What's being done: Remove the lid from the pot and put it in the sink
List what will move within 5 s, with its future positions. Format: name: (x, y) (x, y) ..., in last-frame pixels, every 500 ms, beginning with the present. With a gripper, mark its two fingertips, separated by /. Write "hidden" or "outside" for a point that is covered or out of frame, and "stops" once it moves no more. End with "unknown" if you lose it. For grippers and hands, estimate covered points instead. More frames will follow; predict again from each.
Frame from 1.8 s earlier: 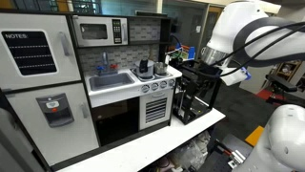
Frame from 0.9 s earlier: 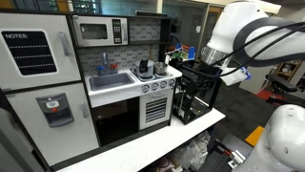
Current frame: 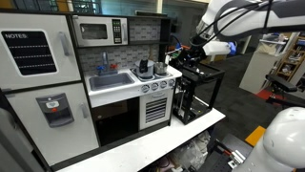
gripper: (195, 65)/(181, 67) (181, 54)/(168, 55) (171, 52)/(158, 53) (167, 52)/(154, 53) (167, 52)/(154, 53) (165, 51)/(152, 51) (156, 53)/(143, 53) (151, 54)/(138, 54) (152, 54)/(139, 54) (151, 56)/(138, 56) (148, 57)/(135, 57)

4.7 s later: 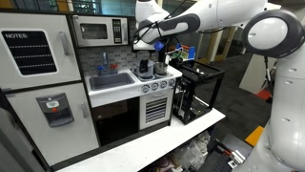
gripper: (150, 56)/(137, 56) (148, 57)/(135, 58) (148, 58)/(135, 58) (147, 59)/(134, 59) (149, 60)/(136, 61) (150, 61)/(137, 61) (150, 61)/(137, 61) (150, 61)/(138, 62) (149, 62)/(140, 63) (148, 63)/(140, 63) (146, 59)/(139, 59)

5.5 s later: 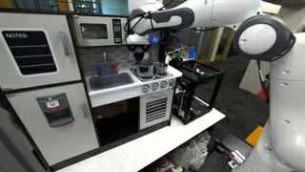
gray pot lid with black knob: (139, 56) (134, 57) (129, 62) (123, 67) (118, 69) (117, 72) (117, 75) (118, 76) (119, 77) (119, 79) (118, 80)
gripper: (143, 55)/(135, 55) (139, 56)/(130, 56) (133, 58)/(125, 58) (129, 66)/(121, 66) (123, 67)/(115, 68) (122, 71)/(114, 72) (123, 75)/(115, 75) (123, 77)/(115, 78) (124, 77)/(117, 77) (124, 78)/(116, 78) (123, 79)/(115, 80)

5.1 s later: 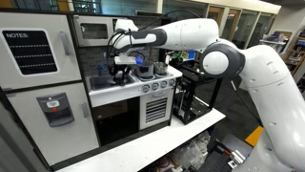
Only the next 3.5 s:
gripper: (123, 79)/(115, 80) (124, 79)/(112, 80) (126, 76)/(113, 77) (125, 69)/(111, 70) (125, 63)/(111, 64) (129, 62)/(114, 62) (138, 61)/(121, 62) (153, 61)/(137, 61)

